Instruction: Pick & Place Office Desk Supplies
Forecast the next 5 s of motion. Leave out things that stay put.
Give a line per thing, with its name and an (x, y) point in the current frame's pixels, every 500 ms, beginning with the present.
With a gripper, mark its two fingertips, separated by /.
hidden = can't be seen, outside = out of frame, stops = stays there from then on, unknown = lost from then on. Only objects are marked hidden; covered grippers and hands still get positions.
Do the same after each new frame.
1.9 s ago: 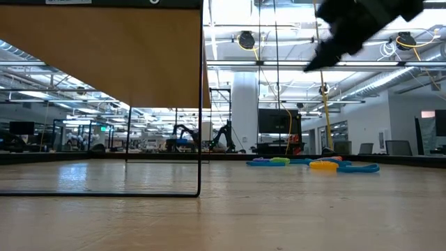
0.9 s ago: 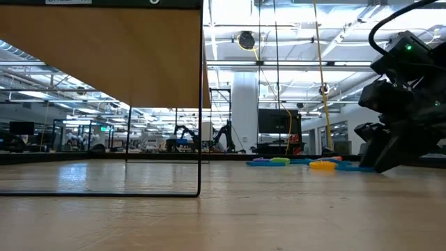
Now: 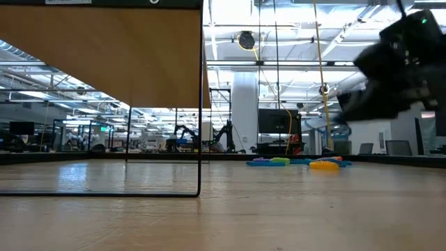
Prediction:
blue hair tie: (332, 130) (296, 49) (281, 28) (266, 6) (265, 10) (265, 13) (266, 7) (266, 1) (266, 2) (263, 12) (262, 18)
robot's left gripper: (158, 21)/(166, 2) outside outside outside outside outside outside outside outside outside outside
robot's right gripper: (333, 117)/(333, 117) (304, 42)/(304, 42) (284, 2)/(284, 2) outside outside outside outside outside outside (265, 5)/(265, 5) (261, 9)/(261, 9)

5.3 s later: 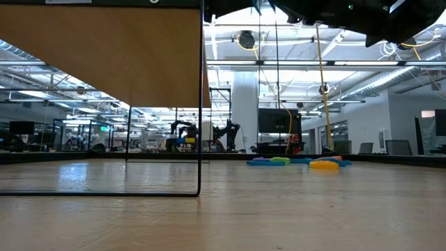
robot's left gripper: outside outside outside outside outside outside (169, 3)/(170, 3) (170, 12)/(171, 10) (170, 11)/(171, 7) (164, 15)/(172, 0) (165, 11)/outside
robot's right gripper: outside outside outside outside outside (286, 10)/(283, 21) (288, 13)/(285, 24) stops

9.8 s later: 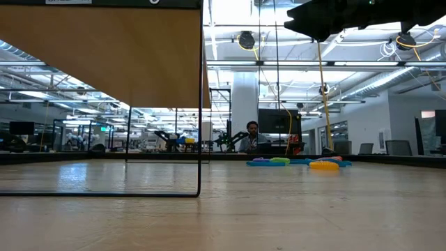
blue hair tie: (321, 162) (321, 162) (321, 162) (321, 162) (318, 157) (315, 152) (293, 99) (269, 24) (271, 3) (272, 1) hidden
yellow spiral hair tie: (324, 165) (324, 165) (324, 165) (323, 165) (321, 165) (318, 165) (308, 166) (300, 166) stops
robot's left gripper: (166, 9)/outside (166, 18)/(176, 11) (170, 23)/(179, 17) (171, 23)/(179, 16) (171, 23)/(179, 16) (171, 23)/(179, 16) (171, 22)/(179, 14) outside outside outside outside
robot's right gripper: (288, 14)/(285, 25) (288, 31)/(287, 44) (324, 134)/(325, 134) (325, 159)/(326, 158) (326, 161)/(326, 160) (319, 157)/(319, 157) (283, 110)/(283, 110) (269, 5)/(269, 5) outside outside outside

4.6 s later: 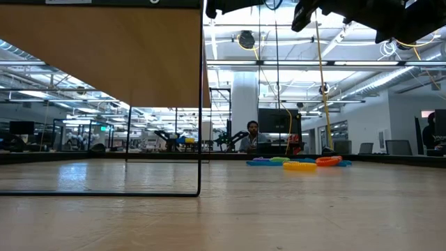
blue hair tie: (269, 164) (269, 164) (269, 164) (269, 164) (269, 164) (269, 164) (269, 164) (269, 164) (269, 164) (269, 164) (268, 146)
robot's left gripper: outside outside outside outside (176, 22)/(182, 10) (163, 34)/(172, 16) (156, 15)/outside (163, 21)/(169, 2) (166, 24)/(172, 6) (168, 21)/(174, 3) (172, 15)/outside
robot's right gripper: outside outside outside outside outside outside/(284, 8) (296, 91)/(304, 95) (272, 126)/(275, 129) (268, 159)/(269, 157) (278, 169)/(279, 169) (273, 152)/(273, 152)

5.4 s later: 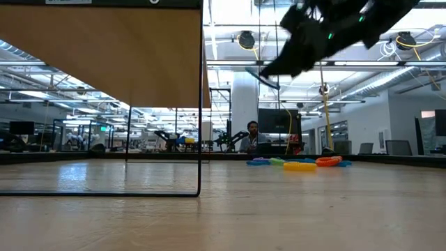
blue hair tie: (263, 78) (263, 49) (263, 20) (264, 2) (263, 3) hidden hidden hidden hidden hidden hidden
robot's left gripper: (184, 5)/outside outside outside outside outside outside outside (182, 4)/outside (180, 4)/outside (179, 0)/outside (180, 5)/outside
robot's right gripper: (260, 75)/(260, 75) (260, 1)/(260, 1) outside outside outside outside outside/(282, 2) outside (291, 16)/(288, 23) (304, 91)/(305, 94) (309, 154)/(307, 153)

